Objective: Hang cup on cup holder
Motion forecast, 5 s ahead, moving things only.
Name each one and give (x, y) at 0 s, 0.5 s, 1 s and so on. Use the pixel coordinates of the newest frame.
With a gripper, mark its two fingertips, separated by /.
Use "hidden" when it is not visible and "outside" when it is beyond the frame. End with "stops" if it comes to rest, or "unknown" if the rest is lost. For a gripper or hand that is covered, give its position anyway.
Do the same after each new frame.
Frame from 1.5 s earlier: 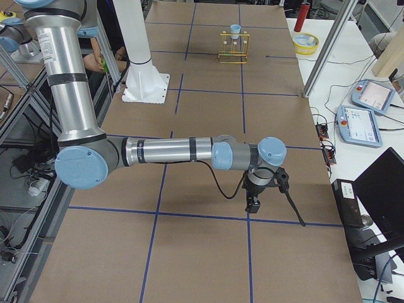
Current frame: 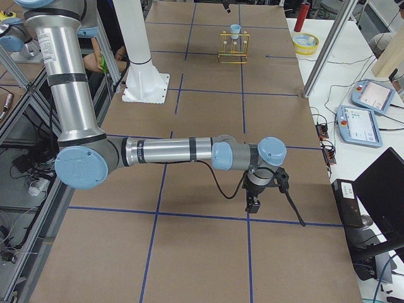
robot's left gripper: (227, 8)/(228, 15) (226, 15)/(228, 21) (224, 23)/(228, 28) (226, 29)/(229, 35) (229, 28)/(233, 34) (230, 30)/(234, 36) (230, 33)/(234, 39) (230, 33)/(234, 40) (231, 33)/(235, 39) (233, 31)/(237, 37) (234, 32)/(238, 38)

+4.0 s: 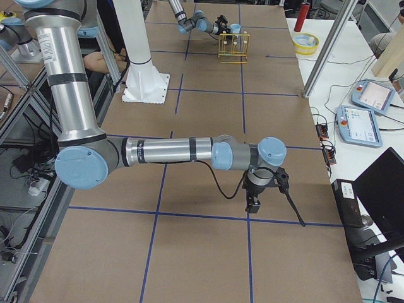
light blue cup: (235, 31) (236, 30) (236, 30) (238, 25) (240, 17) (239, 9) (237, 2) (235, 1) (234, 0) (231, 2) (228, 7)
robot's left gripper: (231, 33)/(235, 39) (233, 31)/(237, 37) (234, 32)/(238, 38) (237, 30)/(241, 34) (240, 21)/(243, 24) (239, 13)/(241, 13) (238, 9)/(240, 1) (236, 6)/outside (235, 3)/outside (232, 4)/outside (228, 12)/(232, 5)

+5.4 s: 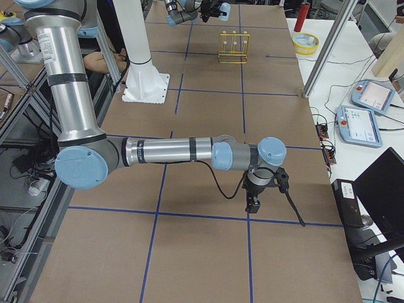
light blue cup: (225, 11) (226, 16) (227, 20) (228, 24) (227, 30) (226, 35) stops
robot's left gripper: (226, 16)/(229, 10) (228, 19)/(230, 14) (229, 24)/(231, 18) (230, 27)/(232, 22) (230, 29)/(231, 23) (229, 30)/(231, 23) (229, 28)/(231, 20) (226, 24)/(229, 14) (228, 20)/(233, 6) (235, 12)/outside (239, 4)/outside

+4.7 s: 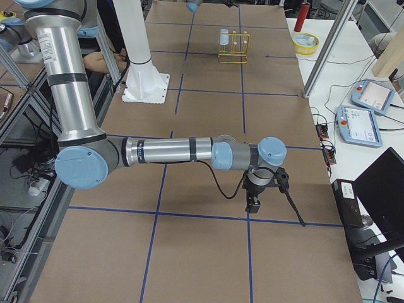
robot's left gripper: (238, 8)/outside (237, 3)/outside outside outside outside outside stops

